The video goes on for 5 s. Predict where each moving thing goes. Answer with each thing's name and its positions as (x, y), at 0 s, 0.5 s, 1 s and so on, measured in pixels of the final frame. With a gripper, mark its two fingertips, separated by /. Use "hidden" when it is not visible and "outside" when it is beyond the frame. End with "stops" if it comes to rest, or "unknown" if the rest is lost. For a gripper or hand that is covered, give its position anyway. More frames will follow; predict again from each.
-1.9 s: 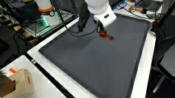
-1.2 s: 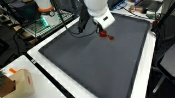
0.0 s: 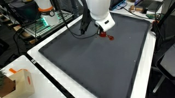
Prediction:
thin wooden stick: hidden hidden (103, 29) (104, 25) (106, 21) (106, 19) (107, 19) (107, 19) (106, 19) (106, 19) hidden
gripper: (100, 32)/(100, 30) (101, 31)/(101, 30) (102, 28)/(102, 27) (104, 23)/(105, 21) (106, 18)/(106, 17) (107, 16)/(107, 15) (107, 16)/(107, 14) (107, 16)/(107, 14) (108, 15)/(108, 14) (106, 16)/(106, 15) (105, 19)/(104, 17)

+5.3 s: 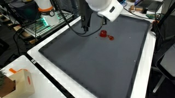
thin wooden stick: hidden hidden hidden hidden hidden hidden hidden hidden hidden (110, 31) (108, 35)
gripper: (104, 19)/(104, 17) (104, 21)/(104, 20) (105, 25)/(105, 23) (105, 27)/(105, 25) (106, 28)/(106, 27) (106, 28)/(106, 27) (109, 27)/(109, 26) (111, 26)/(111, 24) (110, 28)/(111, 26) (111, 29)/(111, 28) (109, 32)/(110, 31)

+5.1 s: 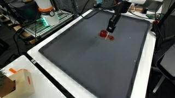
thin wooden stick: (107, 35) (104, 38) (101, 38) (98, 38) (97, 39) (97, 40) (98, 41) (99, 40) (99, 40) (102, 37) (107, 33)
gripper: (109, 32)/(110, 31) (107, 34)/(107, 34) (102, 34)/(103, 34) (101, 35)/(101, 35) (100, 36)/(101, 36) (100, 37)/(100, 38) (101, 38)/(102, 38) (102, 37)/(102, 37) (102, 37)/(103, 37) (104, 35)/(105, 35) (110, 30)/(110, 29)

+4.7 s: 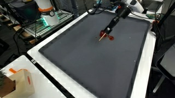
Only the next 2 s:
thin wooden stick: (103, 36) (108, 31) (108, 28) (108, 26) (108, 23)
gripper: (106, 33)/(106, 33) (111, 28)/(111, 28) (111, 25)/(111, 24) (110, 22)/(110, 21) (109, 20)/(109, 19)

